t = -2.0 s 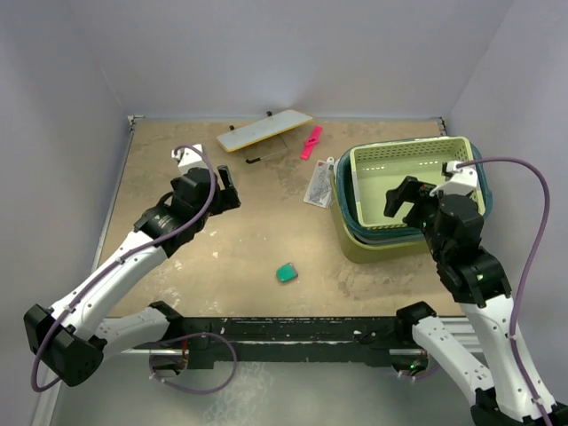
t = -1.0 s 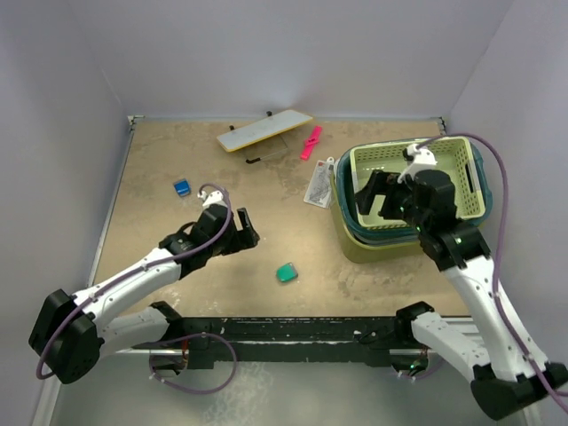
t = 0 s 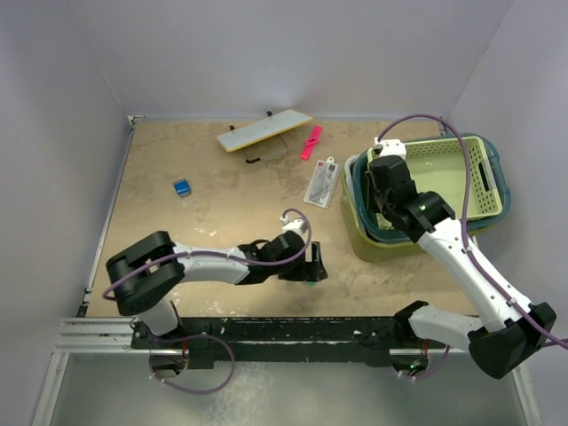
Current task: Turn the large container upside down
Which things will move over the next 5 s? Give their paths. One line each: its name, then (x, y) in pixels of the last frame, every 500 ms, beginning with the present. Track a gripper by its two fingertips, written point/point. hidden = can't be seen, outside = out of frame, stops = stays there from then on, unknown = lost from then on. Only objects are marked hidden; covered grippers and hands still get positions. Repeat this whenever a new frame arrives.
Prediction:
light green perforated basket: (434, 182) (433, 170) (418, 146) (333, 113) (233, 141) (197, 209) (197, 233) (212, 220) (217, 234) (217, 235) (212, 221)
small green block: (310, 277) hidden (331, 275) stops
robot's left gripper: (303, 274)/(326, 276) (305, 253)/(329, 258) (245, 201)/(276, 200) (194, 167)/(225, 164) (138, 148)/(167, 143) (159, 131)/(191, 128) (179, 135)/(215, 131) (186, 146)/(224, 143) (197, 175)/(233, 173) (201, 231)/(233, 227) (212, 272)/(239, 261)
robot's right gripper: (375, 195)/(381, 195) (374, 197)/(381, 196) (380, 145)/(381, 145) (311, 126)/(312, 126) (242, 147)/(242, 147) (200, 202)/(200, 203) (208, 214)/(208, 214) (241, 195)/(245, 202) (253, 204)/(273, 211) (282, 208)/(310, 204) (300, 217)/(330, 211)

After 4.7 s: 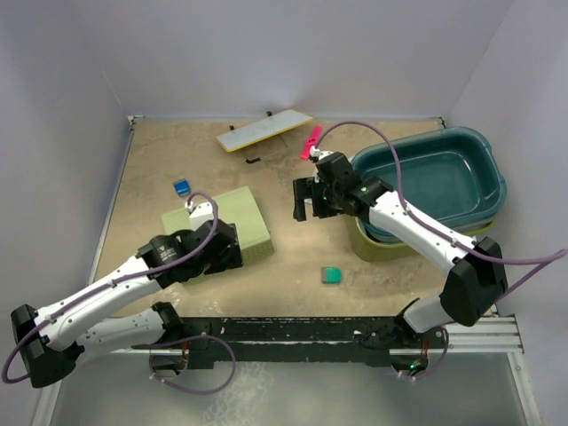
light green perforated basket: (217, 235) (207, 208) (199, 185) (196, 185) (193, 184) (182, 176) (174, 176) (178, 176) (180, 172) (180, 164) (174, 162)
translucent teal tub: (426, 185) (426, 185) (426, 185) (426, 185) (426, 185) (427, 185) (430, 185) (437, 184) (442, 183) (441, 185) (436, 185)
small blue block: (182, 187) (182, 170) (182, 155) (182, 155) (182, 154) (181, 147) hidden hidden (181, 141) (185, 135) (185, 132)
robot's left gripper: (211, 262)/(240, 256) (184, 259)/(207, 241) (154, 206)/(175, 187) (215, 181)/(244, 175) (237, 209)/(263, 207) (202, 201)/(227, 194) (176, 199)/(201, 189) (164, 204)/(184, 189) (161, 179)/(181, 164) (184, 162)/(208, 151) (217, 202)/(239, 199)
robot's right gripper: (295, 215)/(324, 210) (300, 218)/(329, 211) (296, 222)/(323, 212) (359, 186)/(393, 184) (355, 194)/(384, 191) (356, 194)/(364, 193) (359, 192)/(359, 192) (369, 179)/(369, 179) (376, 184)/(377, 184) (374, 186)/(375, 186) (369, 185)/(370, 185)

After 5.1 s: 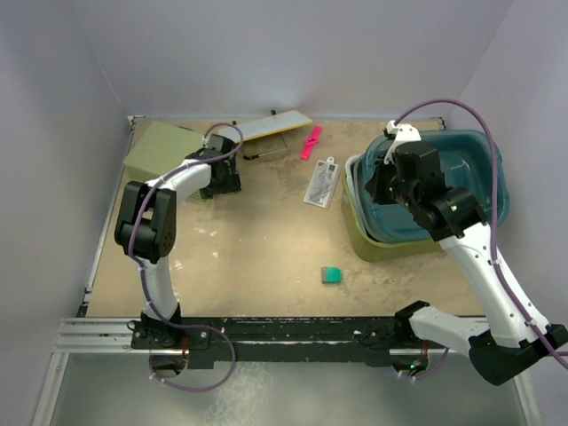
light green perforated basket: (173, 162) (157, 154) stops
translucent teal tub: (435, 185) (435, 185) (430, 162) (352, 147) (255, 177) (209, 208) (210, 227) (212, 229) (206, 237) (196, 246) (190, 245)
robot's left gripper: (212, 196)/(233, 192) (194, 174)/(214, 167) (195, 160)/(220, 153) (171, 176)/(197, 164) (111, 124)/(137, 99) (65, 96)/(89, 65) (101, 97)/(127, 72) (150, 121)/(177, 104) (172, 152)/(198, 139) (199, 193)/(226, 187) (264, 226)/(288, 225)
robot's right gripper: (371, 184)/(371, 184) (371, 185)/(371, 185) (371, 161)/(372, 161) (327, 155)/(327, 155) (248, 183)/(249, 183) (211, 198)/(211, 198) (239, 201)/(239, 201) (266, 203)/(272, 210) (251, 234)/(267, 241) (278, 233)/(303, 229) (358, 179)/(392, 180)

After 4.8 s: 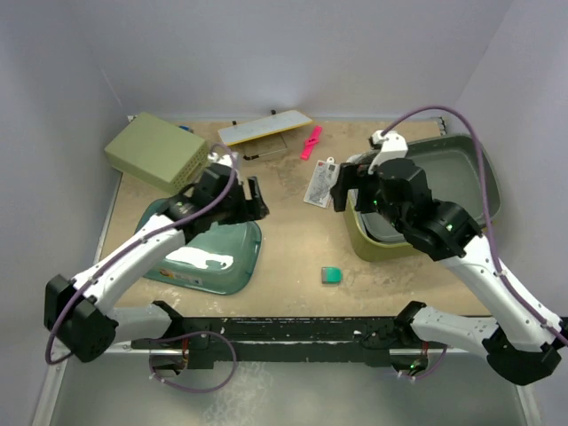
translucent teal tub: (196, 246) (178, 244) (164, 243) stops
robot's left gripper: (242, 215)/(267, 211) (254, 240)/(279, 240) (217, 232)/(243, 229) (228, 221)/(254, 219) (237, 226)/(263, 225) (248, 229)/(274, 231) (258, 227)/(283, 229) (262, 228)/(288, 231) (266, 234)/(292, 237) (277, 238)/(302, 243) (276, 237)/(302, 242)
robot's right gripper: (332, 189)/(368, 185) (356, 187)/(381, 186) (358, 192)/(372, 191) (358, 199)/(369, 199) (381, 194)/(401, 195) (434, 192)/(468, 203) (475, 163)/(515, 172) (469, 154)/(509, 159) (470, 162)/(507, 166) (477, 163)/(492, 164) (490, 163)/(490, 163)

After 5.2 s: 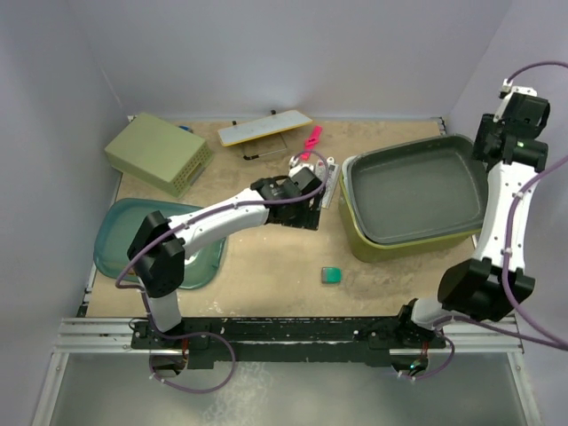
robot's left gripper: (285, 221)/(311, 226) (271, 183)/(301, 183) (249, 204)/(278, 201) (252, 205)/(281, 202) (254, 207)/(283, 204) (256, 209)/(284, 206) (256, 208)/(285, 205) (252, 195)/(282, 191) stops
robot's right gripper: (482, 152)/(501, 156) (350, 151)/(376, 158) (353, 167)/(373, 174) (351, 169)/(369, 175) (354, 171)/(368, 175) (359, 172)/(364, 173) (361, 167)/(362, 167) (354, 157)/(354, 157) (345, 172)/(349, 172) (336, 183)/(354, 182) (355, 181)/(356, 181)

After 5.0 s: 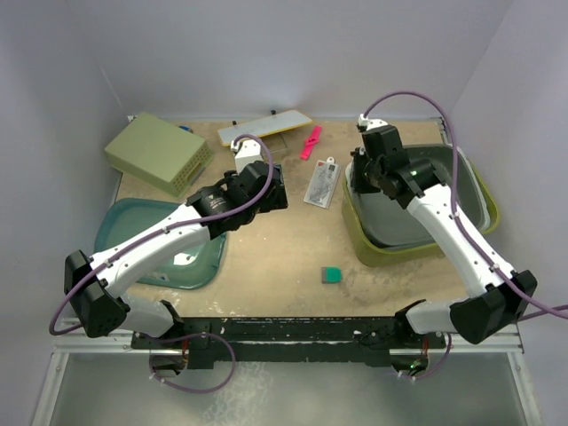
dark grey tub: (419, 195) (378, 163) (289, 158) (274, 182) (273, 180) (280, 195) (276, 204) (262, 211) (269, 213) stops
robot's left gripper: (252, 197)/(281, 194) (219, 185)/(248, 177) (178, 177)/(205, 158) (158, 182)/(180, 158) (160, 188)/(182, 164) (177, 190)/(199, 169) (184, 187)/(205, 166) (191, 188)/(215, 171) (201, 188)/(227, 175) (233, 197)/(261, 190) (232, 197)/(260, 190)
robot's right gripper: (355, 183)/(356, 183) (348, 138)/(348, 138) (290, 142)/(290, 142) (279, 163)/(279, 163) (303, 161)/(303, 161) (323, 190)/(323, 190) (311, 226)/(313, 228) (291, 241)/(302, 247) (304, 213)/(327, 212) (353, 170)/(383, 174) (342, 171)/(359, 173)

